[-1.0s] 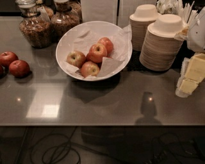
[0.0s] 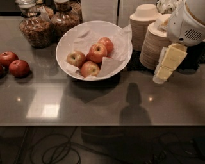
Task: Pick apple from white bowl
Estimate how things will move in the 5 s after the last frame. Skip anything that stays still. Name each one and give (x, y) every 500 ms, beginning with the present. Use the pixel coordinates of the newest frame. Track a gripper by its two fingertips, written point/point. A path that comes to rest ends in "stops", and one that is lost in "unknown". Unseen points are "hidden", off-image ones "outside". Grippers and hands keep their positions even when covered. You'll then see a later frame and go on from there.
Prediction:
robot gripper with yellow fingers: (158, 81)/(156, 26) (141, 69)/(142, 26) (125, 56)/(129, 25) (112, 49)/(119, 26) (107, 52)/(116, 32) (101, 55)/(113, 37) (100, 63)/(112, 45) (97, 71)/(108, 51) (93, 73)/(104, 52) (91, 72)/(102, 52) (89, 72)/(100, 52)

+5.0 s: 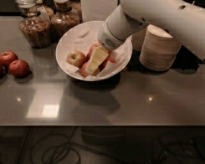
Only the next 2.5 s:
red apple with sticker: (98, 53) (98, 53) (98, 53) (97, 53) (97, 53) (95, 47)
yellow-red apple: (76, 59) (76, 59) (74, 58) (72, 57) stops
robot gripper with yellow fingers: (89, 72)/(100, 52) (91, 73)/(102, 53) (94, 69)/(103, 51) (96, 66)/(103, 48) (96, 65)/(102, 49) (95, 60)/(102, 43)

